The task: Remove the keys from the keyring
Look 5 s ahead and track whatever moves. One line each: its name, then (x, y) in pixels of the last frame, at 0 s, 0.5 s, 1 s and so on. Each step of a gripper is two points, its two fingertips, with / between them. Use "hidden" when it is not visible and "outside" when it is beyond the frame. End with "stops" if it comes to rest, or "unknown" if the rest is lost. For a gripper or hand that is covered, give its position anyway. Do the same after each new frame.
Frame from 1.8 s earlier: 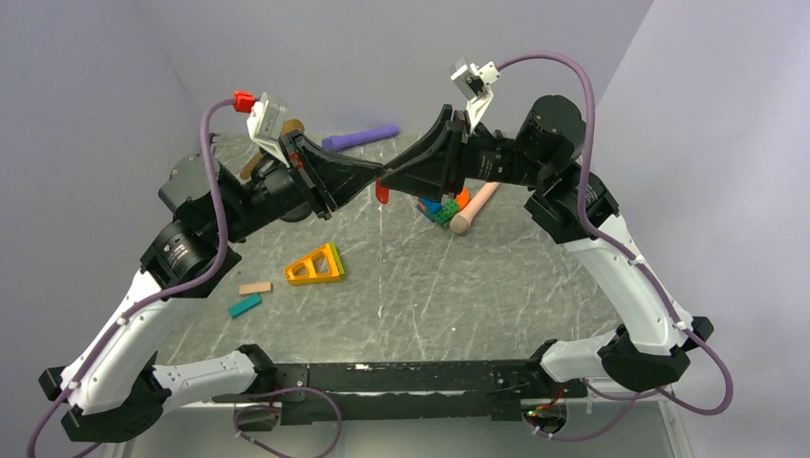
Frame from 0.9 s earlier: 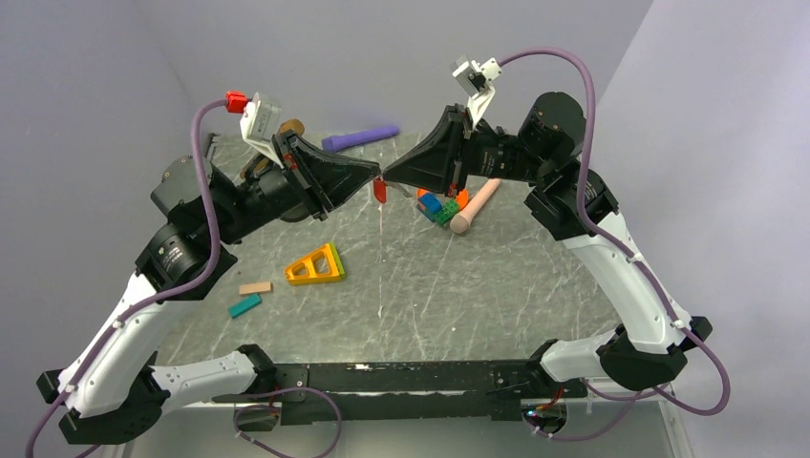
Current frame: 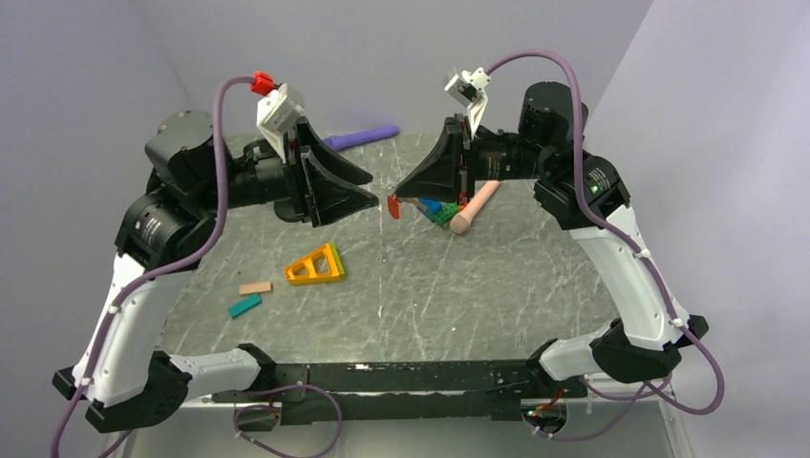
red key tag: (394, 206) (391, 213) (392, 205) (390, 212) (390, 189) (383, 170) (387, 168) (393, 167) (392, 174) (406, 202) (414, 229)
silver key with ring: (408, 201) (408, 202) (409, 202) (409, 202) (405, 188) (399, 168) (400, 164) (401, 161) (409, 171) (418, 197) (432, 220)
robot's left gripper: (371, 178)/(378, 198) (384, 185)/(385, 195) (390, 185)/(391, 191) (392, 189)/(392, 189) (392, 169)/(392, 169) (386, 147)/(386, 147) (384, 135)/(384, 135) (383, 136)/(404, 147) (359, 144)/(379, 165) (392, 182)/(395, 199) (403, 213)/(405, 223)
robot's right gripper: (397, 189)/(397, 188) (396, 192)/(396, 191) (396, 192)/(396, 192) (394, 193)/(394, 192) (393, 173)/(393, 173) (388, 151)/(388, 150) (387, 137)/(387, 137) (384, 137)/(384, 137) (399, 153)/(399, 152) (408, 180)/(408, 180) (418, 212)/(418, 212)

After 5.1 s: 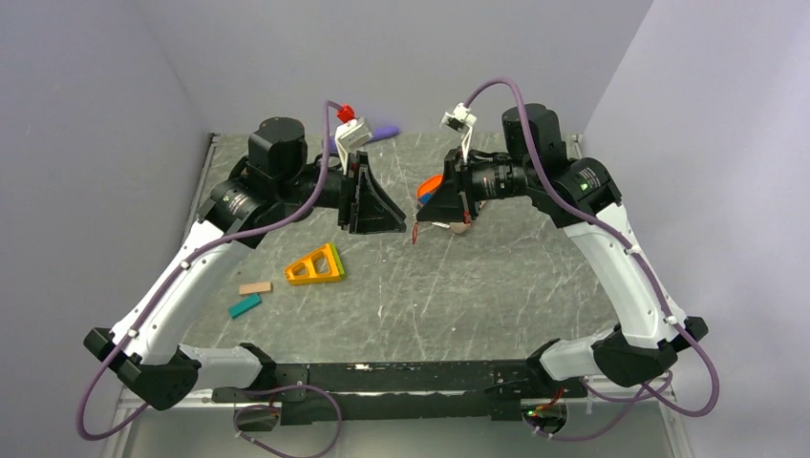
red key tag: (415, 233) (412, 235) (409, 234) (408, 232) (403, 212) (393, 189) (388, 173) (390, 176) (399, 190) (414, 225) (406, 248)
silver key with ring: (434, 224) (432, 225) (429, 223) (425, 219) (417, 202) (410, 179) (406, 163) (408, 164) (410, 183) (429, 222) (421, 237)
robot's left gripper: (404, 217)/(406, 226) (409, 216)/(409, 223) (412, 219)/(412, 219) (407, 215)/(407, 215) (402, 196)/(402, 196) (394, 167)/(394, 167) (390, 149)/(390, 149) (385, 148)/(393, 154) (362, 161)/(384, 182) (371, 177)/(392, 205) (390, 212)/(398, 237)
robot's right gripper: (418, 215)/(418, 215) (415, 220)/(415, 219) (412, 216)/(413, 216) (407, 212)/(407, 212) (405, 191)/(405, 191) (396, 163)/(396, 163) (392, 147)/(392, 147) (394, 150)/(394, 149) (405, 170)/(405, 170) (419, 216)/(419, 216) (409, 230)/(409, 230)

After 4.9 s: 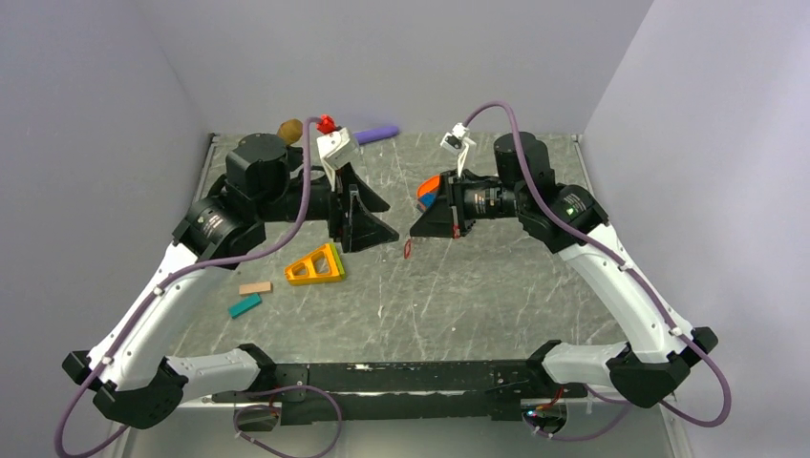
red key tag: (408, 248) (402, 247) (405, 246) (405, 244) (400, 235) (393, 205) (393, 182) (392, 175) (398, 182) (413, 209) (424, 248)
silver key with ring: (421, 238) (417, 235) (419, 233) (420, 231) (418, 223) (407, 192) (404, 170) (405, 162) (412, 174) (425, 204) (435, 242)
robot's left gripper: (388, 207)/(398, 234) (396, 218)/(399, 236) (400, 222)/(402, 235) (405, 223)/(406, 228) (405, 220)/(405, 220) (394, 183)/(394, 183) (392, 161)/(392, 161) (392, 147)/(392, 147) (392, 152)/(397, 157) (375, 166)/(388, 192) (399, 225)/(405, 244)
robot's right gripper: (411, 230)/(411, 230) (405, 228)/(405, 228) (407, 224)/(407, 224) (406, 222)/(406, 222) (404, 216)/(404, 215) (394, 178)/(394, 178) (392, 157)/(392, 157) (394, 145)/(394, 144) (404, 160)/(404, 160) (421, 192)/(421, 192) (429, 235)/(430, 235)

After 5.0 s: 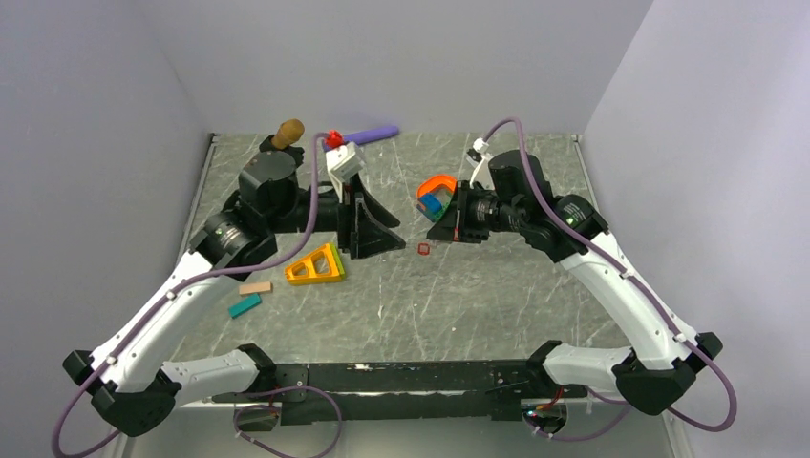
red key tag: (424, 248) (414, 258) (408, 256) (410, 253) (408, 261) (401, 264) stops
silver key with ring: (435, 242) (432, 250) (429, 247) (429, 245) (429, 245) (429, 245) (431, 245) (441, 249) (450, 254) stops
robot's left gripper: (399, 223)/(405, 243) (408, 237)/(409, 252) (411, 237)/(411, 249) (412, 237)/(412, 247) (409, 234)/(411, 244) (401, 219)/(406, 232) (385, 218)/(397, 233) (370, 229)/(392, 238) (387, 255)/(407, 264) (401, 251)/(411, 256) (402, 254)/(402, 254)
robot's right gripper: (429, 235)/(430, 235) (420, 241)/(420, 241) (415, 236)/(416, 236) (414, 236)/(414, 236) (413, 235)/(414, 235) (413, 236)/(413, 236) (416, 234)/(417, 234) (437, 239)/(438, 239) (448, 244)/(449, 245) stops

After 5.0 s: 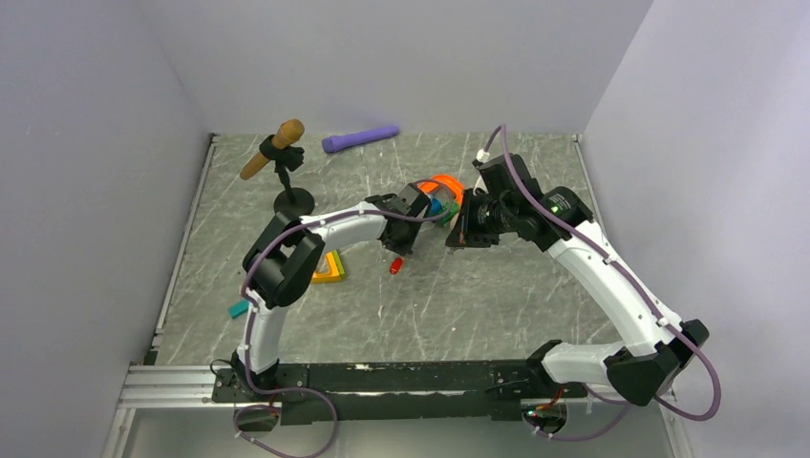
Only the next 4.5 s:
red key tag: (396, 264) (371, 256) stops
silver key with ring: (452, 249) (448, 251) (428, 257) (418, 259) (419, 262) hidden hidden hidden hidden hidden
robot's left gripper: (401, 253)/(401, 253) (363, 246)/(365, 247) (341, 226)/(373, 230) (308, 219)/(346, 220) (303, 230)/(340, 232) (302, 212)/(341, 218) (274, 218)/(315, 224) (245, 247)/(283, 242) (246, 234)/(282, 233) (248, 225)/(284, 226)
robot's right gripper: (449, 242)/(449, 242) (446, 242)/(447, 242) (425, 251)/(425, 252) (410, 251)/(411, 251) (410, 247)/(425, 249) (424, 215)/(459, 211) (446, 236)/(480, 228) (456, 246)/(491, 238) (454, 252)/(489, 250) (451, 241)/(485, 244)

